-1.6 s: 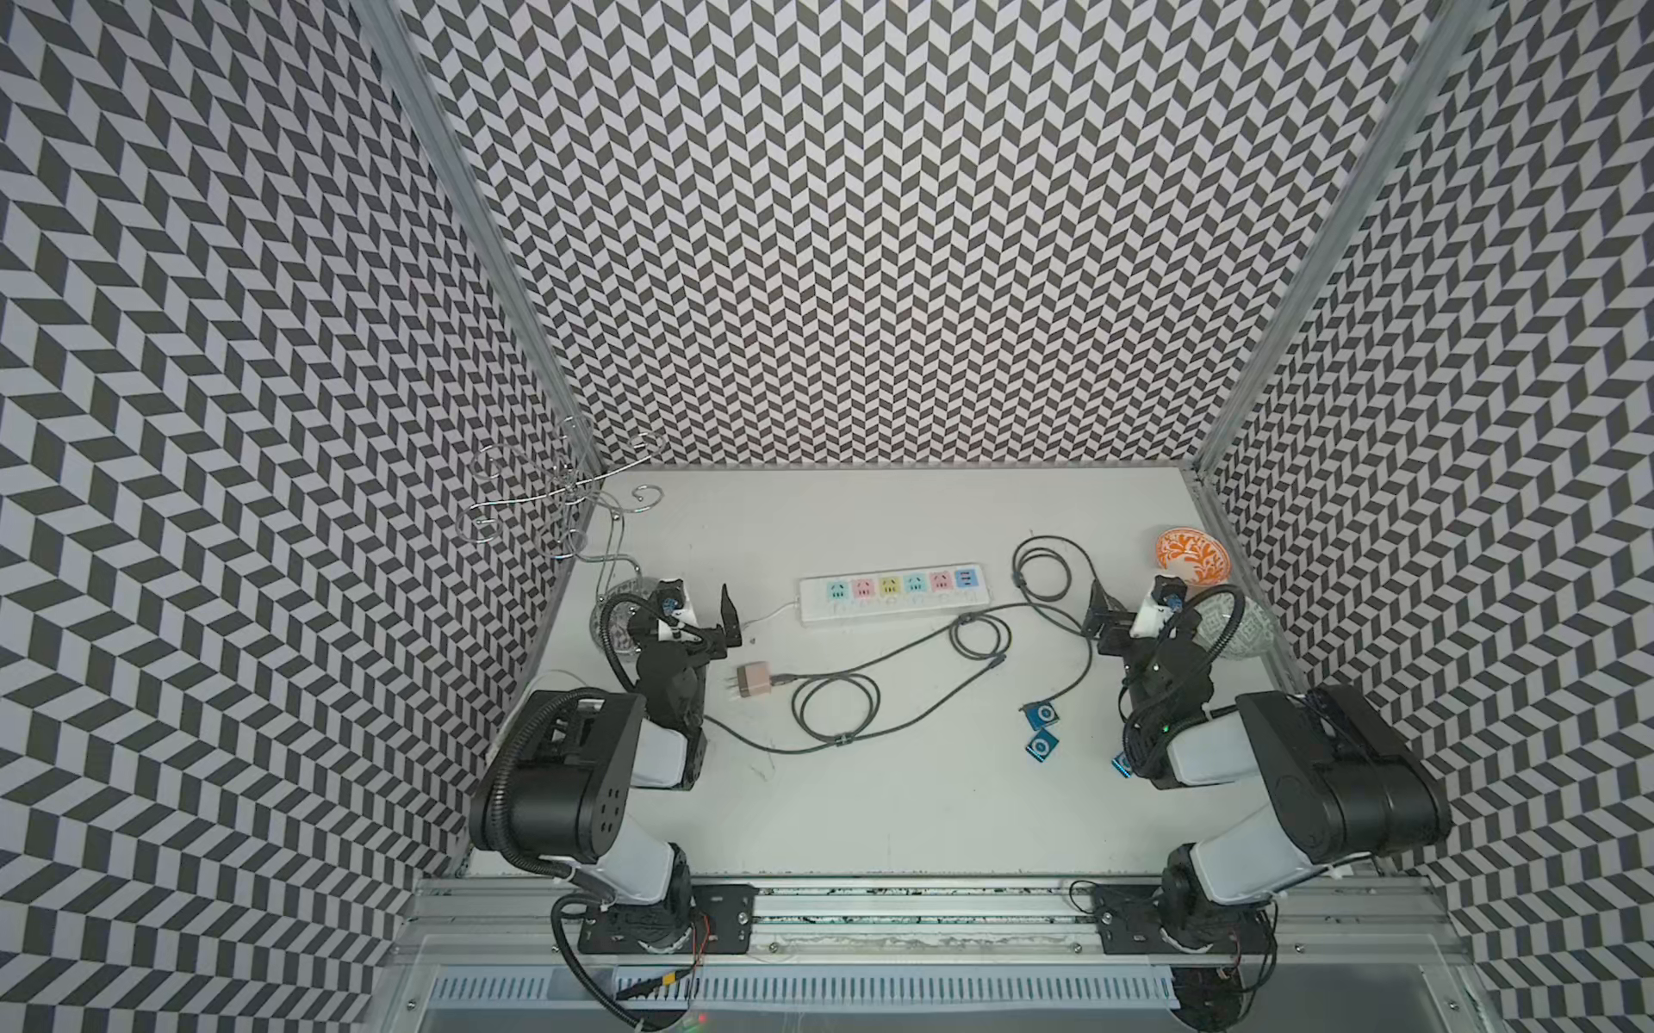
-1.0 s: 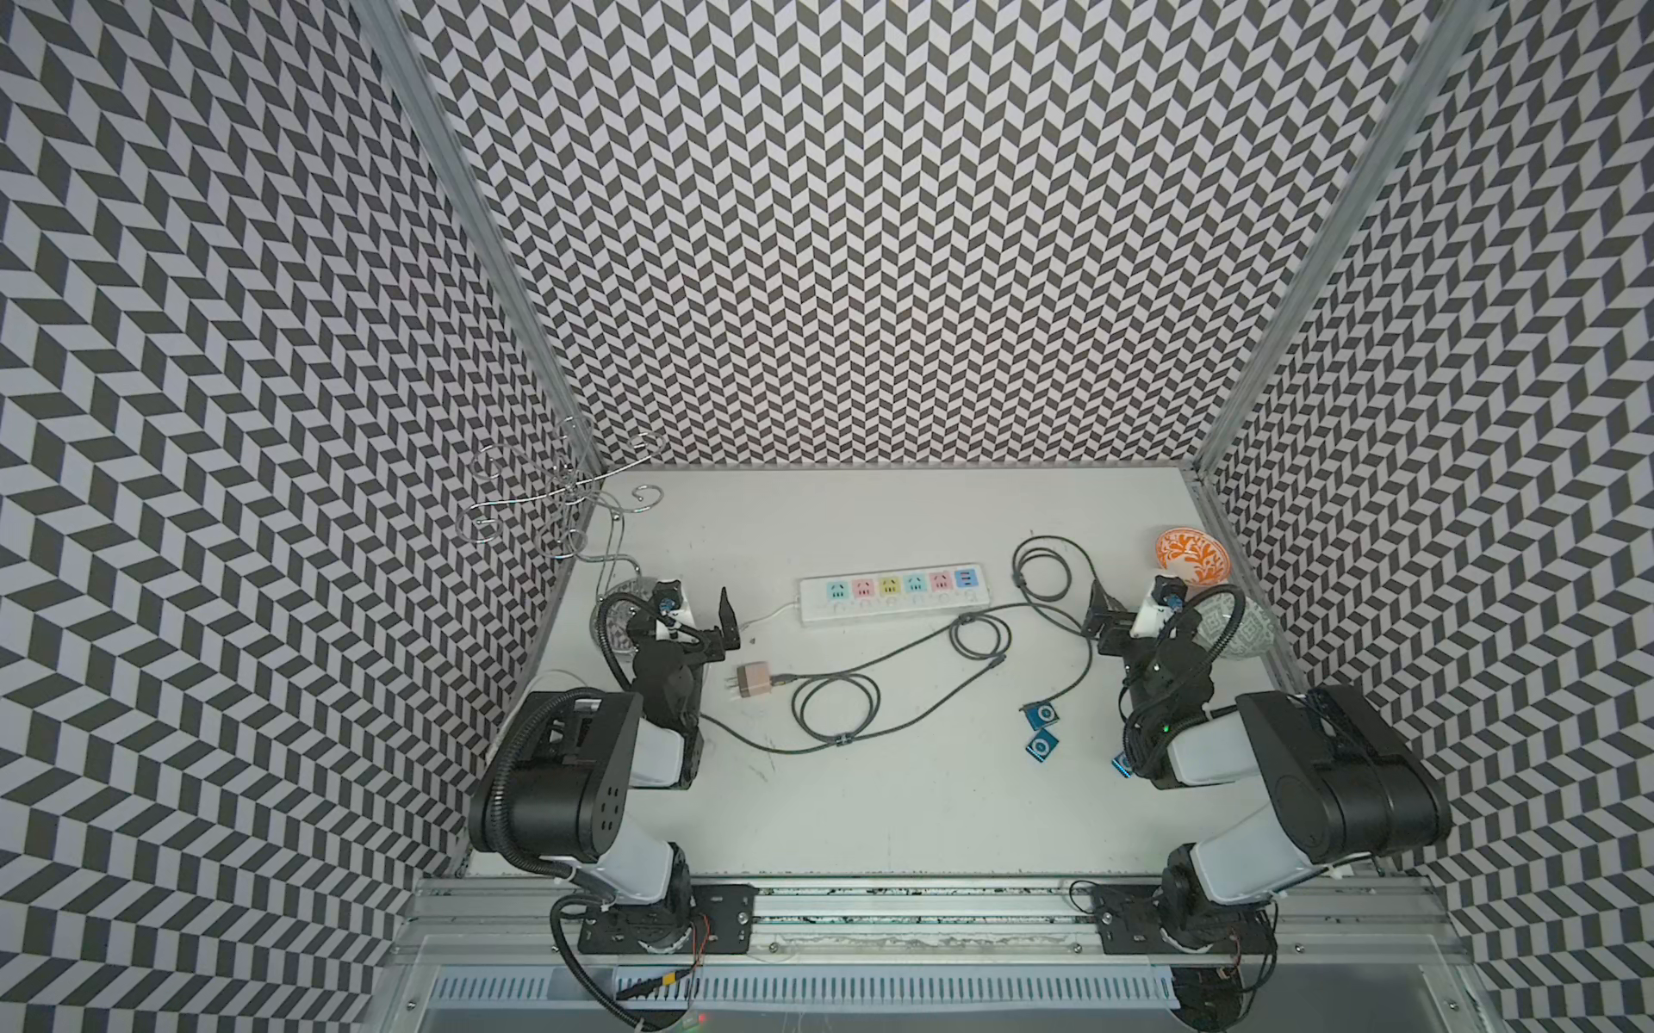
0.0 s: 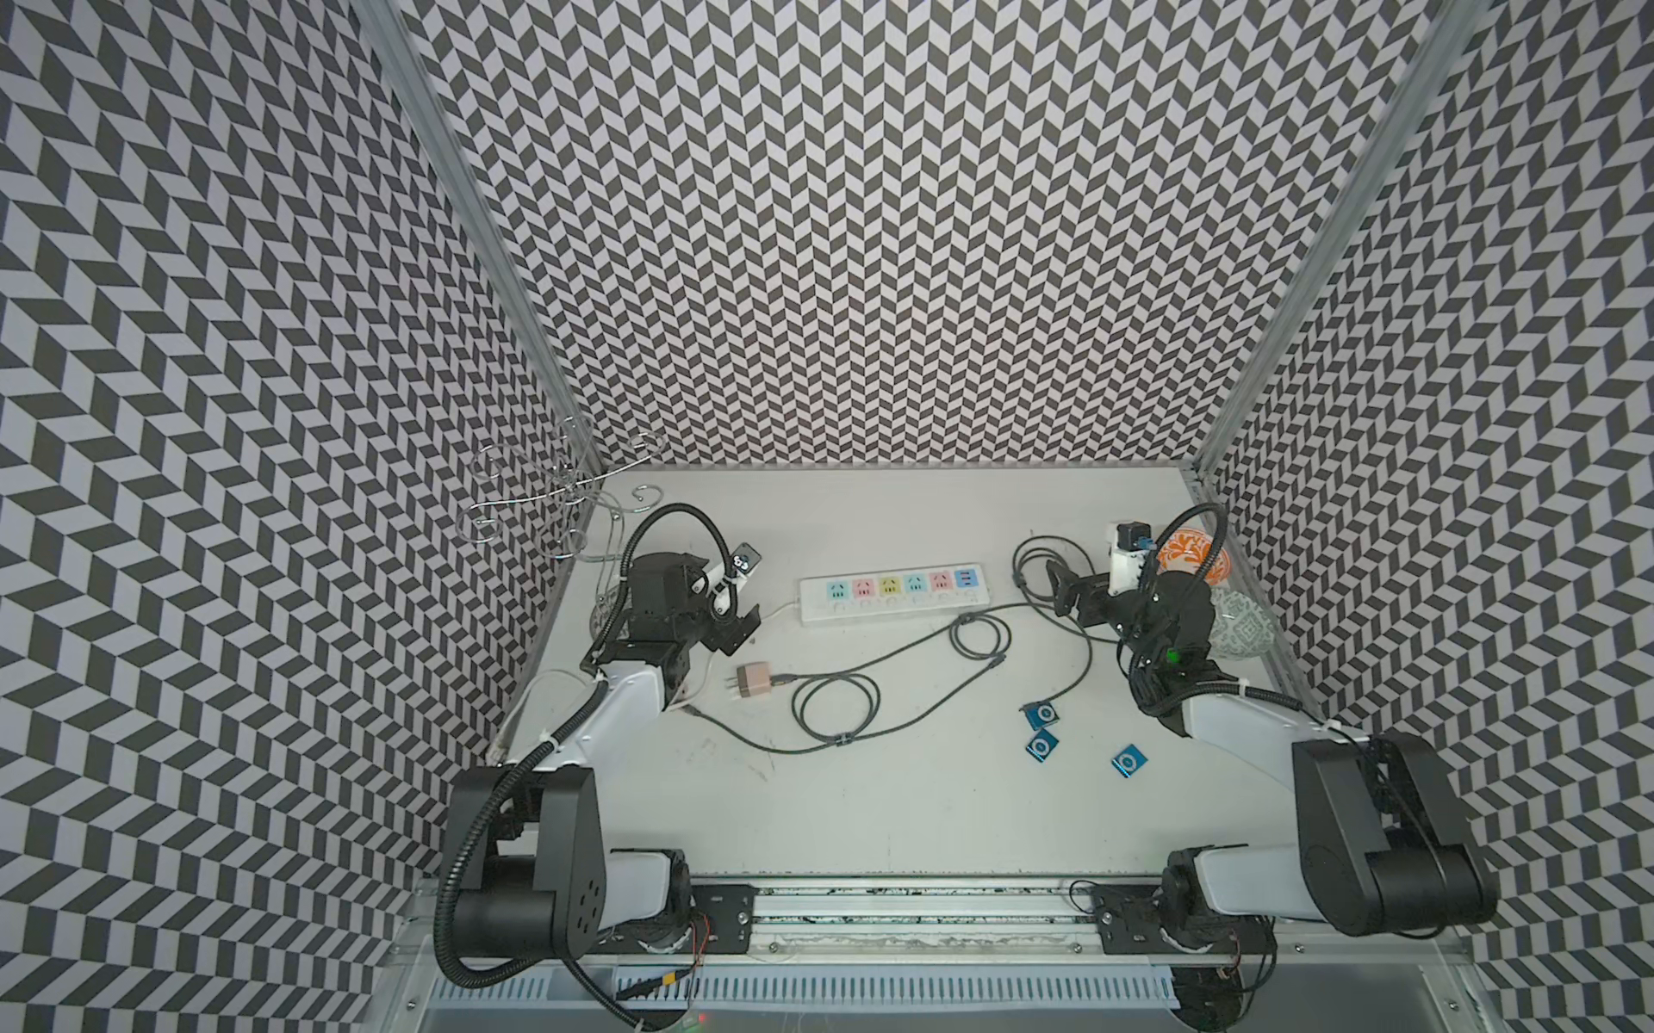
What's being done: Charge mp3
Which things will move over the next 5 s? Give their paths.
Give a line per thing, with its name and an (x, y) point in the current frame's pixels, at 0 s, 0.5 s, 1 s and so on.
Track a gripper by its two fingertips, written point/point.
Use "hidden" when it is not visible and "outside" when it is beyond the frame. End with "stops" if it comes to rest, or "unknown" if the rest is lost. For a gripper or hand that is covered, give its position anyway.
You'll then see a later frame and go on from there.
pink charger plug: (755, 679) hidden hidden hidden (752, 677) (756, 675) (782, 616) (840, 598) (871, 590) stops
grey charger cable: (930, 646) (928, 646) (926, 646) (925, 646) (925, 646) (929, 644) (945, 624) (969, 616) (978, 611) stops
robot's left gripper: (709, 564)/(755, 607) (732, 615)/(760, 663) (740, 625)/(767, 678) (745, 652)/(770, 704) (748, 661)/(766, 699) (759, 673)/(769, 697) (785, 609)/(798, 633) (843, 574)/(858, 601) (871, 571)/(887, 599) (875, 559)/(891, 587) (890, 569)/(905, 598)
robot's right gripper: (1048, 562)/(1107, 551) (1038, 568)/(1092, 555) (1034, 571)/(1086, 558) (1032, 573)/(1084, 559) (1030, 575)/(1081, 561) (1028, 575)/(1079, 561) (1019, 560)/(1059, 549) (1032, 505)/(1067, 492) (969, 514)/(995, 498) (915, 553)/(940, 529) (901, 555)/(923, 535)

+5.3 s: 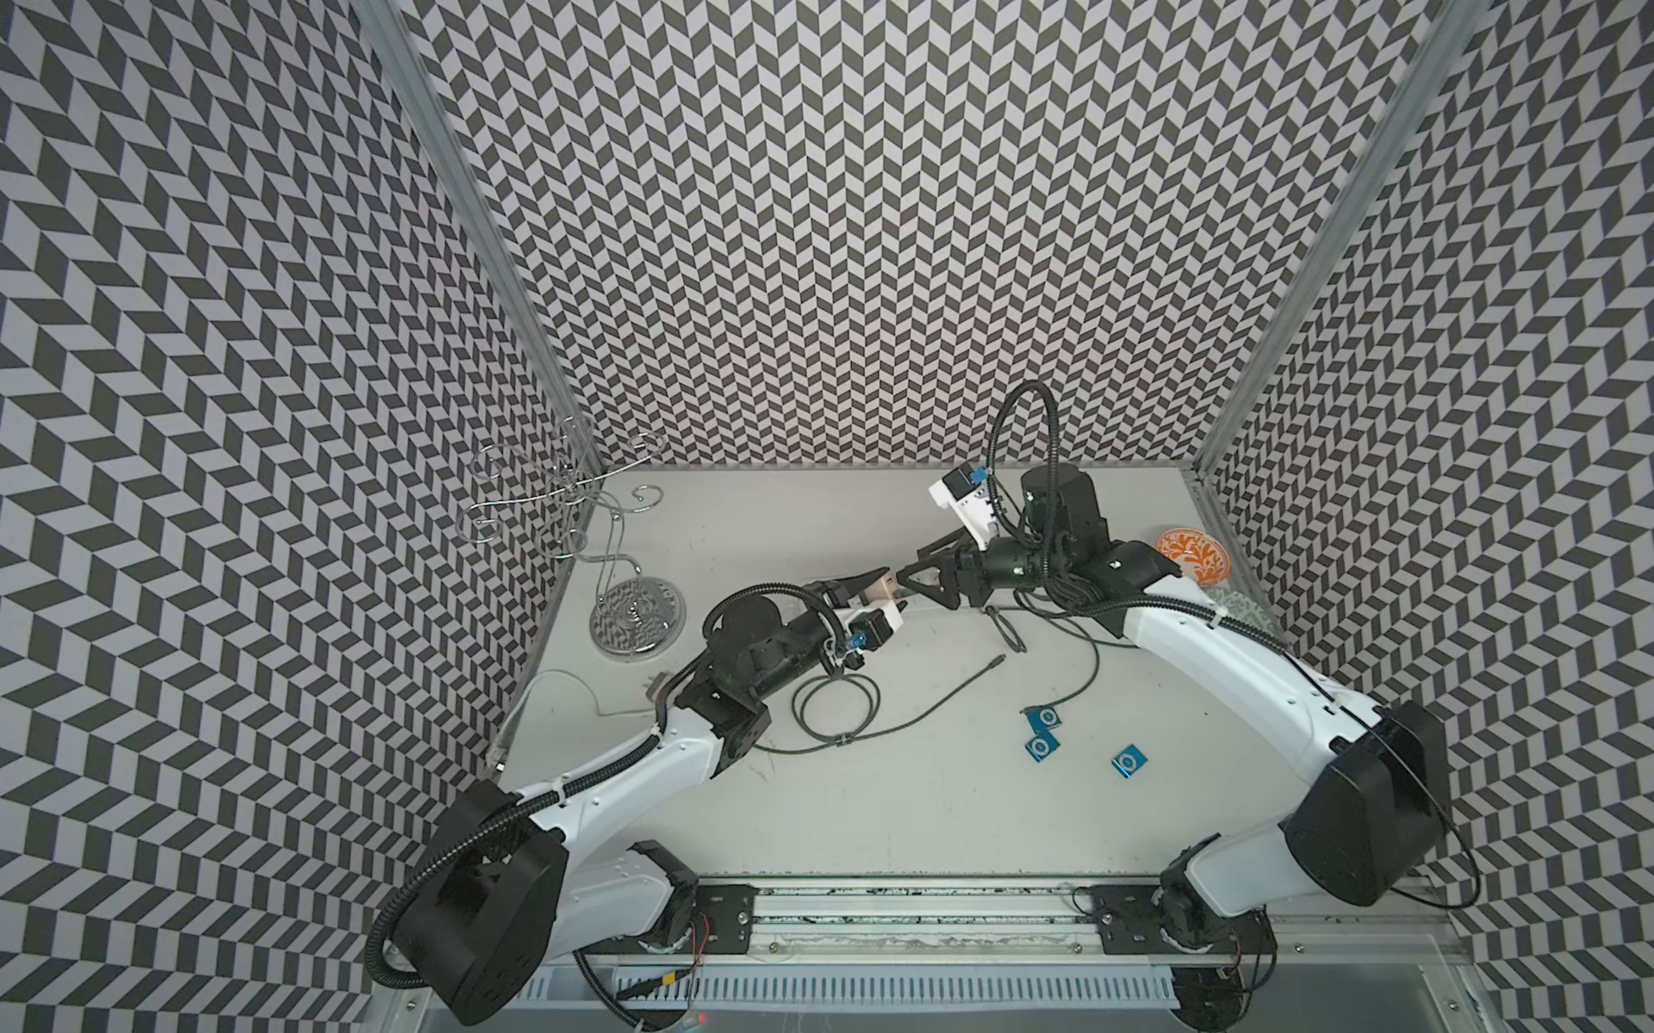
pink charger plug: (884, 589) (884, 591) (884, 591) (886, 586) (894, 569) (912, 552) (923, 547) (937, 544) (946, 553) (936, 568) (925, 578)
robot's left gripper: (889, 571)/(903, 600) (897, 567)/(911, 596) (896, 568)/(909, 596) (893, 566)/(906, 594) (881, 557)/(900, 593) (842, 539)/(868, 579) (871, 559)/(891, 601) (806, 517)/(840, 549) (758, 507)/(799, 528) stops
robot's right gripper: (897, 577)/(917, 557) (888, 590)/(905, 572) (883, 588)/(895, 577) (883, 589)/(890, 583) (890, 581)/(897, 573) (925, 547)/(933, 539) (929, 560)/(936, 550) (947, 538)/(953, 523) (944, 554)/(946, 539) (931, 573)/(931, 559) (920, 582)/(919, 568)

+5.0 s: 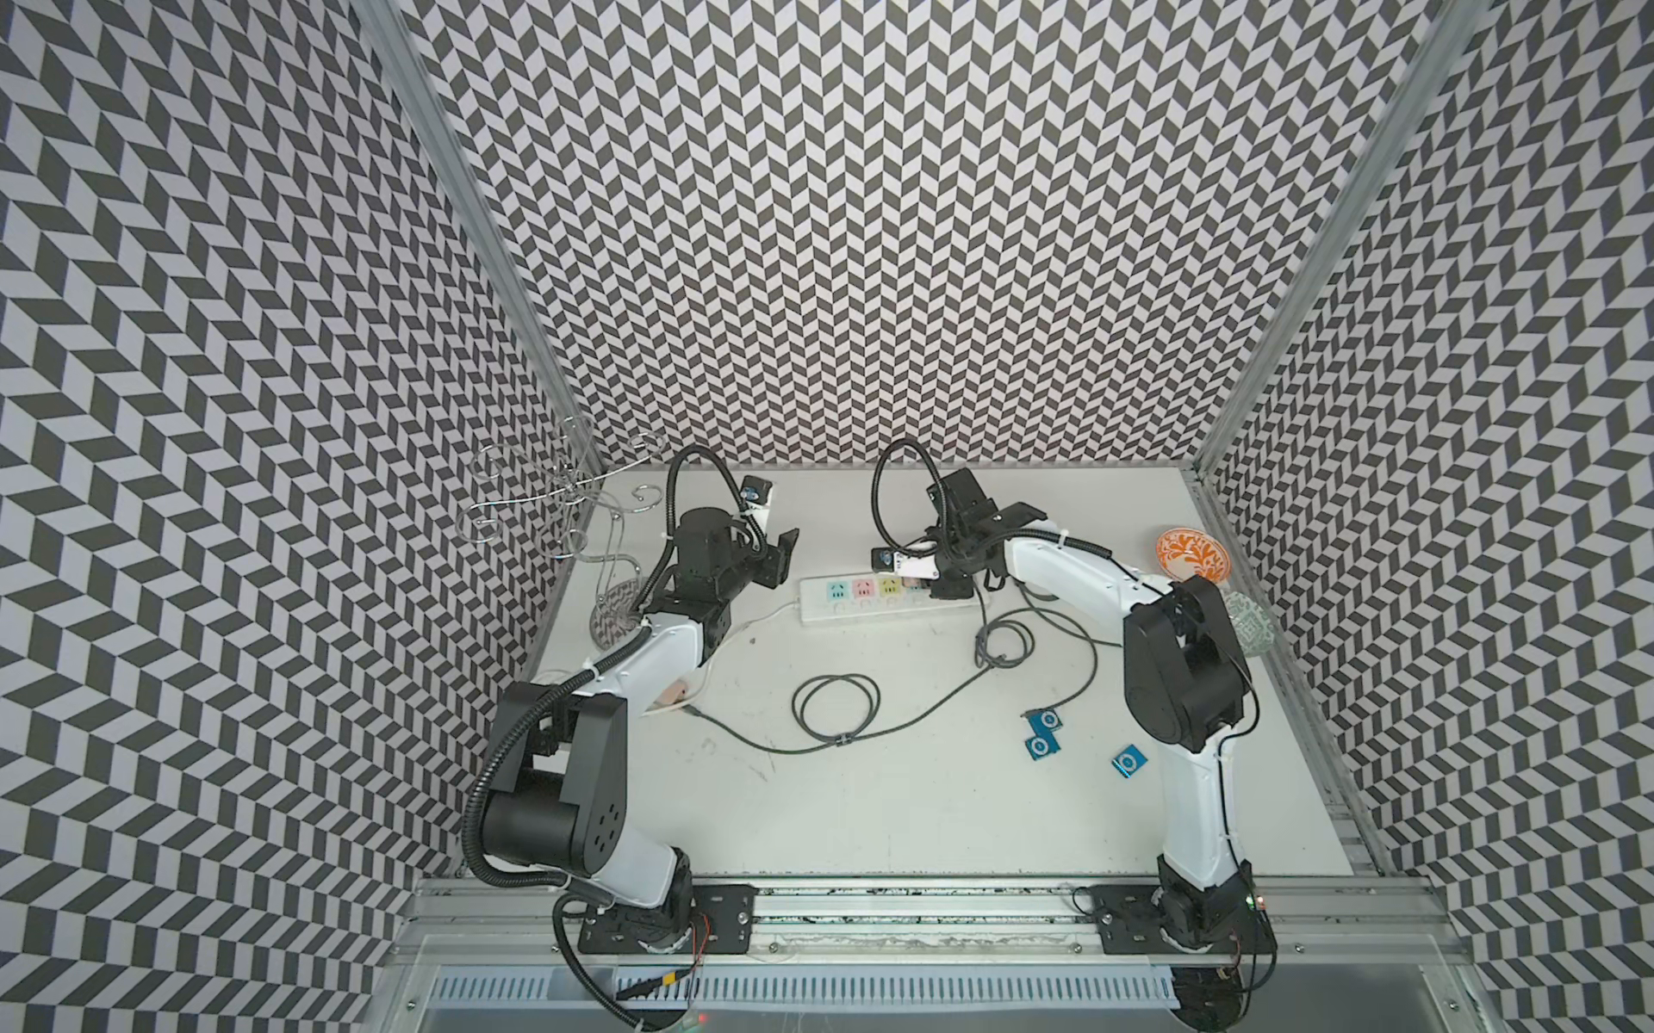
pink charger plug: (925, 578) (923, 584) (923, 586) (921, 591) (919, 595) (917, 599) (917, 593) (921, 593) (919, 620) (917, 636) (917, 640)
white power strip: (894, 594) (894, 594) (894, 597) (894, 600) (894, 603) (894, 607) (894, 605) (896, 604) (893, 633) (893, 647) (894, 651)
grey charger cable: (1000, 630) (1000, 630) (1000, 633) (1004, 635) (1007, 638) (1010, 640) (1010, 638) (1010, 638) (1014, 649) stops
robot's left gripper: (760, 519)/(796, 532) (756, 515)/(793, 529) (755, 515)/(793, 529) (755, 515)/(793, 529) (755, 515)/(793, 529) (762, 517)/(800, 531) (777, 540)/(809, 560) (823, 578)/(842, 610) (841, 588)/(859, 625) (788, 585)/(822, 616) (783, 588)/(819, 619)
robot's right gripper: (920, 582)/(919, 568) (924, 581)/(923, 567) (928, 585)/(926, 570) (924, 595)/(922, 580) (931, 613)/(930, 598) (928, 600)/(927, 586) (930, 594)/(929, 580) (930, 593)/(929, 579) (928, 631)/(927, 617) (924, 645)/(923, 631) (917, 645)/(918, 631)

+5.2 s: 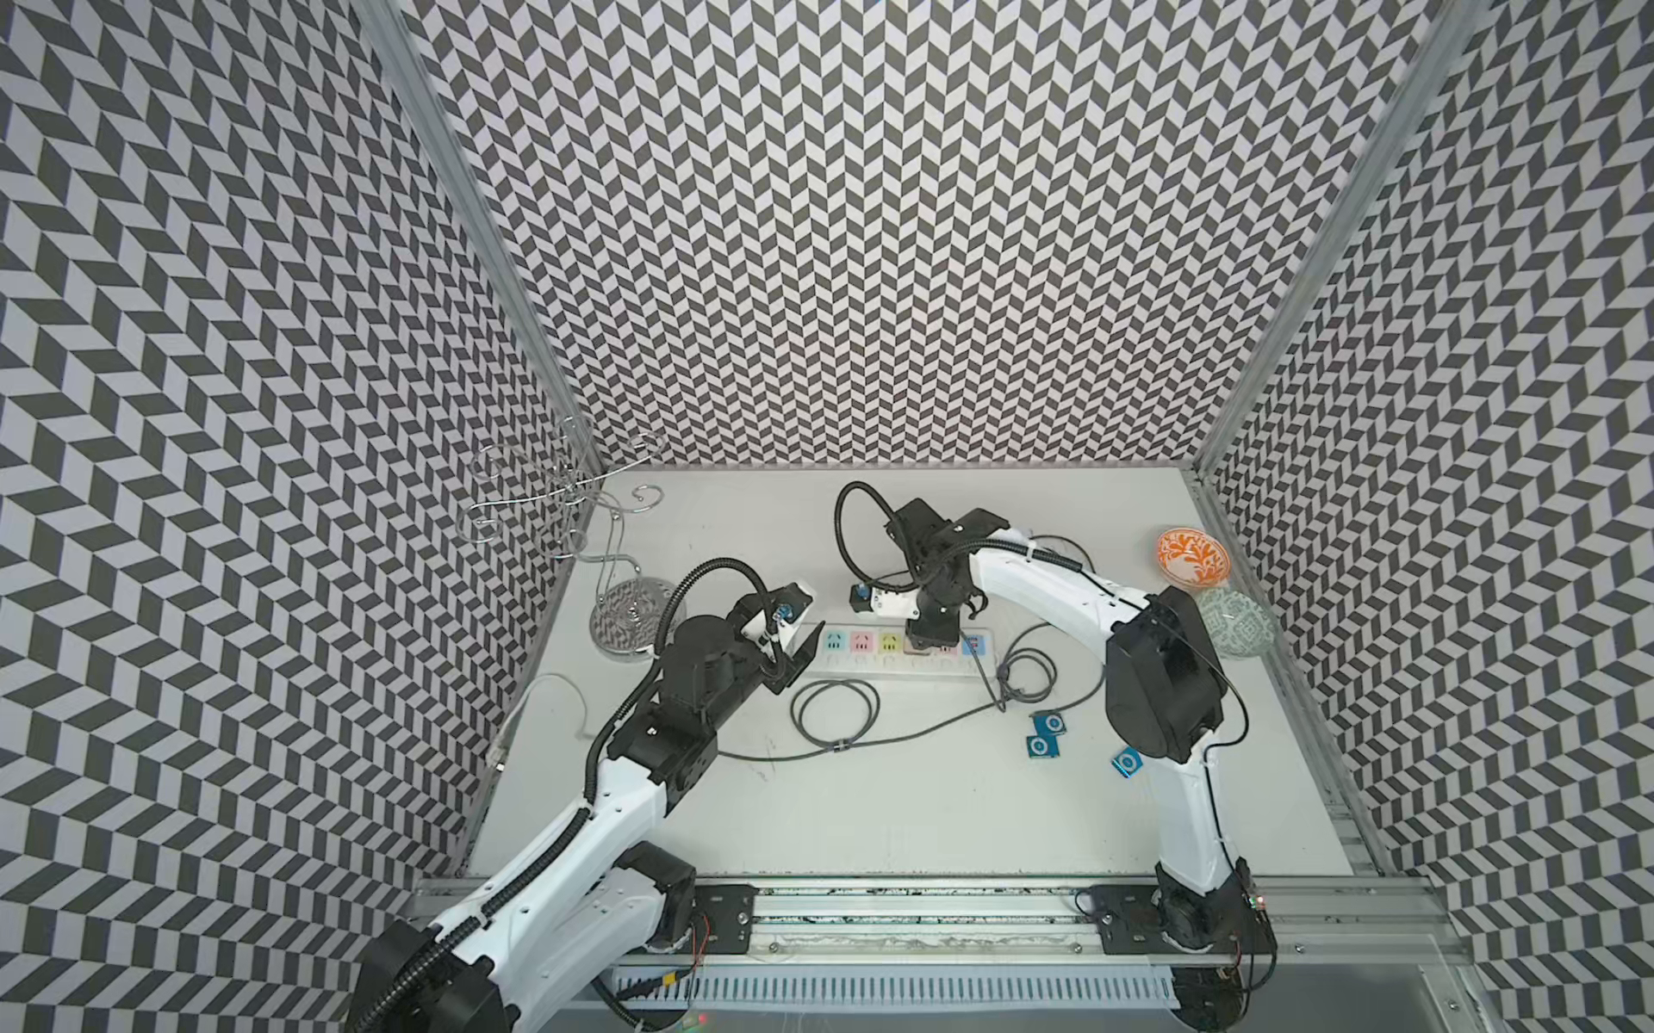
grey charger cable: (1016, 661) (1016, 653) (1008, 646) (1008, 646) (1008, 646) (1008, 645) (1010, 638) (1011, 619) (1017, 581) (1022, 569) (1017, 562)
robot's left gripper: (785, 591)/(820, 623) (791, 591)/(826, 624) (812, 599)/(844, 634) (865, 633)/(891, 664) (874, 646)/(899, 672) (859, 622)/(886, 644) (856, 583)/(884, 608) (862, 549)/(891, 582) (968, 588)/(983, 631) (1016, 603)/(1024, 642) (1025, 615)/(1030, 636)
robot's right gripper: (918, 646)/(919, 632) (910, 636)/(915, 607) (921, 581)/(940, 542) (1021, 526)/(1063, 506) (1080, 622)/(1111, 632) (1087, 638)/(1111, 648) (1092, 636)/(1097, 637) (1079, 597)/(1081, 597) (1072, 540)/(1074, 540) (1064, 529)/(1065, 529) (1053, 519)/(1054, 519)

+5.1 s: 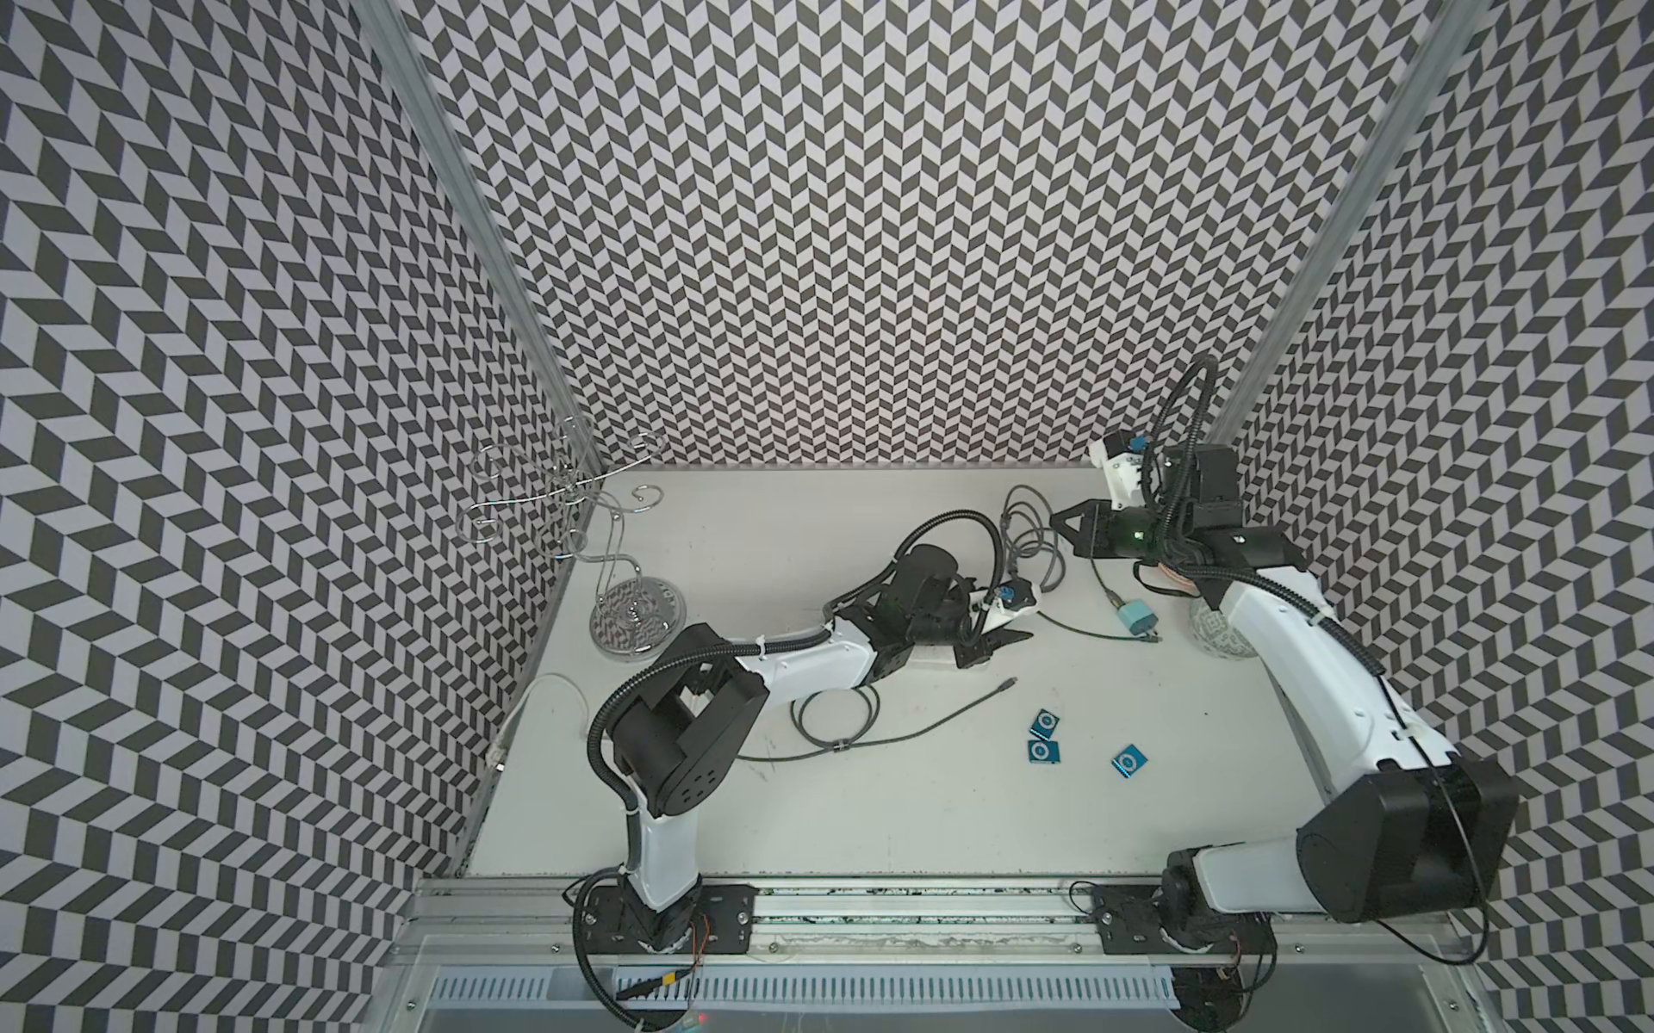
grey charger cable: (1016, 560) (1014, 559) (1010, 555) (1008, 556) (982, 534) (967, 525) (972, 528) (969, 526) (965, 525) (965, 531) (977, 561)
robot's left gripper: (1026, 613)/(1031, 635) (1030, 605)/(1037, 633) (1035, 612)/(1035, 616) (1009, 588)/(1010, 591) (967, 496)/(968, 497) (960, 497)/(961, 498) (969, 505)/(970, 506) (970, 505)/(970, 506) (958, 496)/(980, 519) (934, 467)/(965, 524) (933, 495)/(946, 548)
robot's right gripper: (1050, 520)/(1052, 520) (1047, 516)/(1049, 516) (1042, 514)/(1044, 514) (1064, 489)/(1099, 483) (1027, 586)/(1048, 569) (974, 591)/(990, 558) (940, 573)/(956, 547) (947, 552)/(960, 536) (949, 545)/(954, 541) (990, 542)/(994, 538) (1001, 556)/(1004, 550)

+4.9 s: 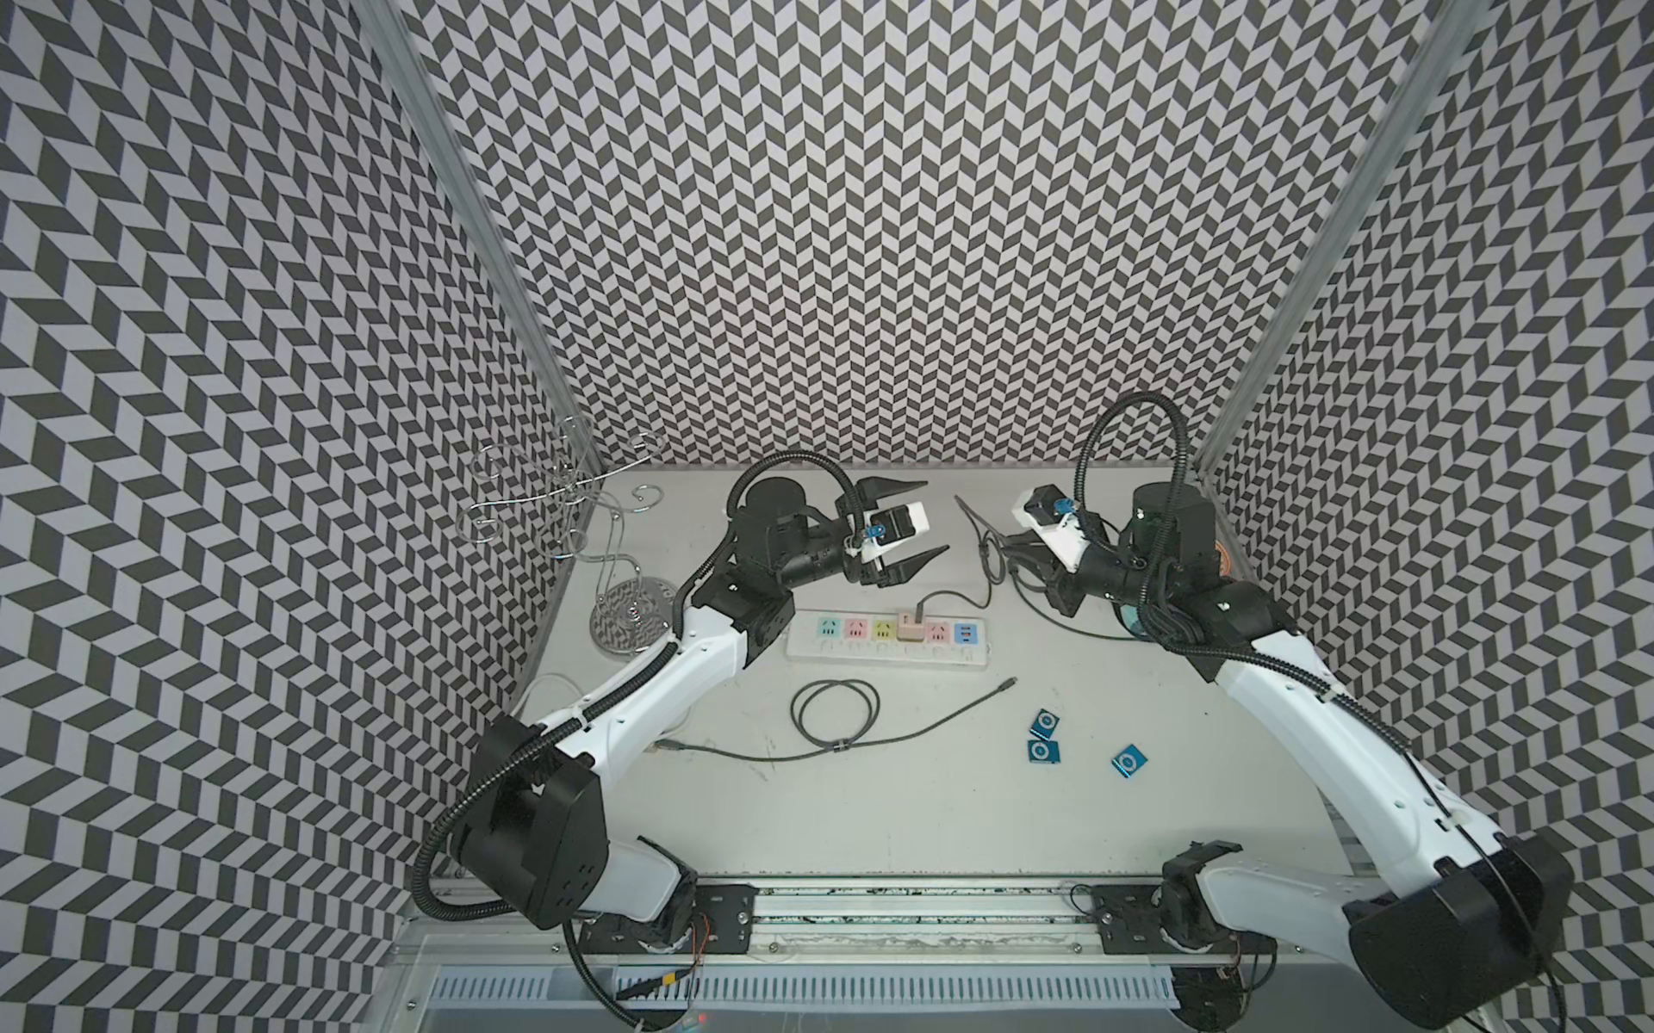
grey charger cable: (979, 560) (969, 566) (959, 576) (956, 583) (956, 586) (951, 585) (945, 581) stops
robot's left gripper: (926, 485)/(946, 543) (957, 530)/(960, 580) (982, 568)/(982, 602) (991, 582)/(991, 597) (992, 587)/(992, 592) (963, 562)/(964, 567) (940, 544)/(942, 548) (946, 557)/(947, 561) stops
robot's right gripper: (1003, 549)/(1006, 543) (999, 569)/(1001, 562) (993, 588)/(994, 581) (993, 593)/(994, 586) (993, 596)/(995, 587) (1005, 606)/(1035, 552) (1027, 652)/(1075, 658) (1011, 701)/(1052, 717) (1019, 702)/(1061, 715) (1017, 714)/(1060, 719) (1035, 708)/(1082, 713)

